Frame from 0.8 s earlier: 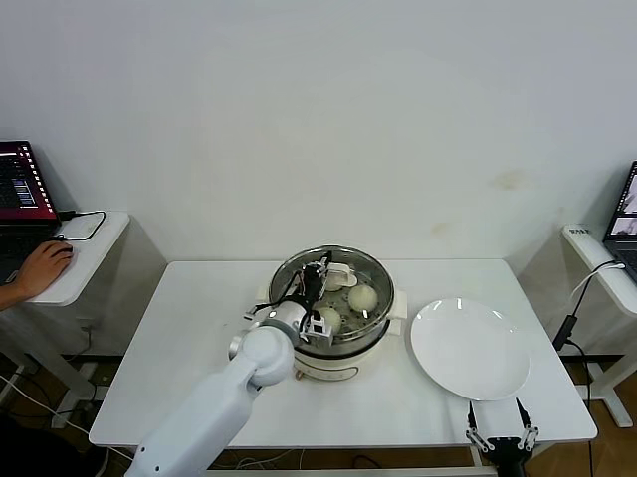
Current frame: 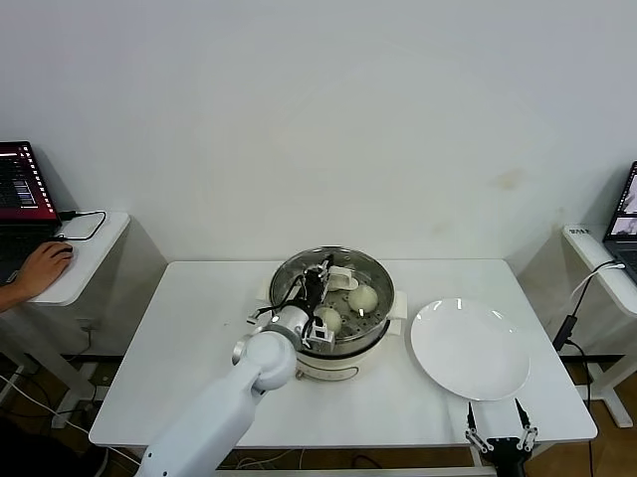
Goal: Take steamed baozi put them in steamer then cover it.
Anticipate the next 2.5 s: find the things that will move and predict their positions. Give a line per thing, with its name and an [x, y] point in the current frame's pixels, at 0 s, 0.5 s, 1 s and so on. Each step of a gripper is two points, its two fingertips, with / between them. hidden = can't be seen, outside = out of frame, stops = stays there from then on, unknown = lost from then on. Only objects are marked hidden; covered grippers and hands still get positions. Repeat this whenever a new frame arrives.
robot's left gripper: [331, 254]/[331, 258] [322, 245]/[324, 265] [295, 260]/[313, 291] [220, 309]/[264, 324] [184, 356]/[229, 358] [186, 377]/[230, 379]
robot's right gripper: [515, 400]/[471, 403] [513, 401]/[469, 403] [511, 401]/[467, 404] [501, 397]/[458, 403] [481, 396]/[439, 406] [465, 398]/[423, 409]

